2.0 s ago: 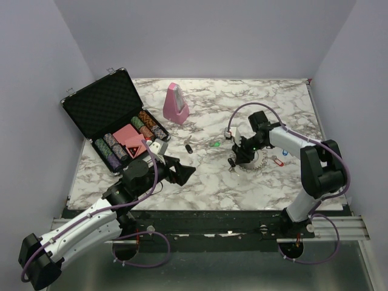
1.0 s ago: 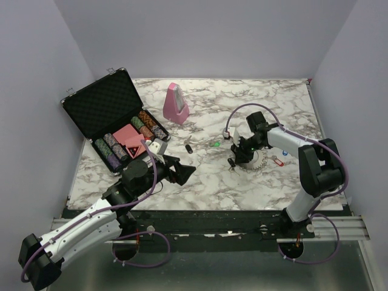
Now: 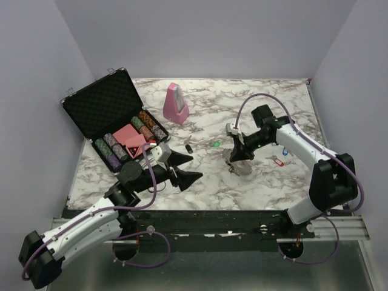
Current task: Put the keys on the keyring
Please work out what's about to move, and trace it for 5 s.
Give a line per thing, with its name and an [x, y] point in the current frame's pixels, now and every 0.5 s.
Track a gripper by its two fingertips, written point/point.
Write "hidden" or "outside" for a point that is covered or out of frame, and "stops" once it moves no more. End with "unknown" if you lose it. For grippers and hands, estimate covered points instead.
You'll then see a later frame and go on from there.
large metal keyring disc: [238, 162] [226, 170] [228, 176] [231, 179] [230, 181] [223, 184] [227, 182] [228, 183] [227, 184] stops
key with black tag: [230, 166] [218, 177] [212, 184] [211, 184] [211, 184] hidden hidden hidden hidden hidden hidden
robot's left gripper: [194, 158]/[203, 173] [211, 159]/[216, 178] [214, 162]/[218, 173] [220, 169]/[222, 177] [223, 176]/[225, 184] [223, 180]/[226, 185] [222, 177]/[225, 182] [223, 173]/[226, 179] [225, 177]/[227, 182] [226, 178]/[228, 182] [227, 179]/[227, 179]
robot's right gripper: [230, 160]/[230, 160] [226, 157]/[226, 157] [229, 170]/[229, 170] [229, 172]/[229, 172] stops

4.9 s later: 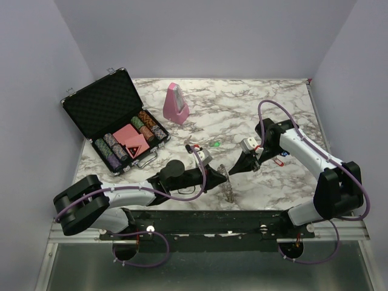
large metal keyring disc: [226, 183] [222, 182] [218, 180] [217, 184] [217, 186] [217, 186] [219, 185] [221, 181] stops
robot's left gripper: [227, 178]/[227, 179] [226, 178]/[226, 178] [219, 175]/[219, 175] [217, 178]/[217, 178] [219, 177]/[219, 177] [220, 177]/[220, 177] [220, 178]/[220, 178] [210, 167]/[214, 182] [218, 166]/[222, 176] [222, 167]/[224, 172] [224, 167]/[225, 170]
robot's right gripper: [229, 173]/[229, 173] [229, 173]/[229, 173] [229, 175]/[226, 168] [228, 178]/[224, 170] [225, 179]/[222, 174] [223, 178]/[220, 172] [221, 175]/[221, 175] [223, 170]/[223, 170] [225, 168]/[225, 168] stops

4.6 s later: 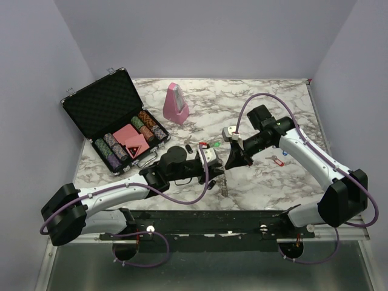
robot's left gripper: [223, 166]/[225, 172] [224, 167]/[225, 170] [224, 169]/[224, 169] [218, 168]/[218, 168] [219, 165]/[219, 165] [218, 165]/[218, 165] [218, 165]/[218, 165] [209, 157]/[216, 172] [219, 158]/[223, 169] [224, 161]/[227, 168] [227, 165]/[227, 165]

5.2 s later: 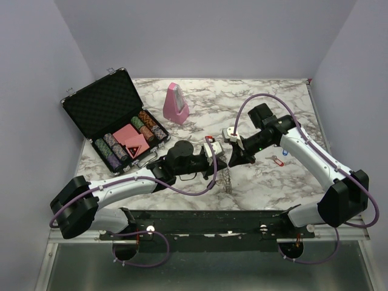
robot's left gripper: [227, 166]/[227, 166] [223, 169]/[223, 169] [221, 164]/[221, 164] [222, 165]/[222, 165] [223, 167]/[223, 167] [219, 161]/[223, 170] [217, 156]/[222, 170] [224, 161]/[226, 170] [226, 164]/[228, 169] stops
robot's right gripper: [229, 165]/[229, 165] [228, 168]/[226, 163] [224, 172]/[222, 166] [226, 169]/[223, 163] [225, 169]/[223, 166] [225, 167]/[225, 167] [229, 166]/[229, 166] stops

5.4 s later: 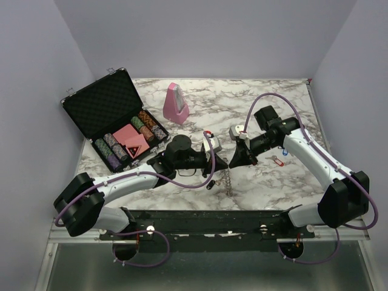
large metal keyring disc: [226, 177] [224, 179] [222, 178] [223, 177] [223, 178] [224, 179] [223, 179] [220, 178] [215, 181] [211, 182] [208, 181]
robot's left gripper: [228, 166]/[228, 166] [224, 170]/[224, 170] [225, 167]/[225, 167] [226, 167]/[226, 167] [224, 163]/[226, 168] [224, 163]/[226, 168] [226, 166]/[226, 166] [222, 168]/[222, 168] [217, 171]/[217, 171] [212, 174]/[212, 174] [211, 175]/[211, 175]

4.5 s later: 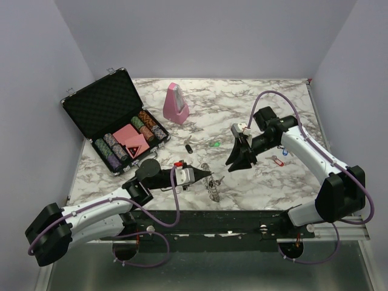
large metal keyring disc: [210, 182] [208, 181] [206, 179] [203, 179] [197, 180] [191, 179] [192, 181] stops
robot's left gripper: [212, 174]/[212, 174] [211, 175]/[211, 175] [207, 169]/[207, 169] [205, 165]/[205, 165] [193, 167]/[193, 167] [192, 170]/[192, 170] stops
robot's right gripper: [228, 170]/[226, 164] [229, 169]/[227, 163] [229, 169]/[227, 162] [249, 150]/[250, 144] [266, 160]/[267, 153] [279, 162]/[279, 155] [280, 163]/[280, 156] [279, 161]/[279, 156] [276, 160]/[276, 156] [276, 160]/[276, 157] [278, 158]/[278, 152]

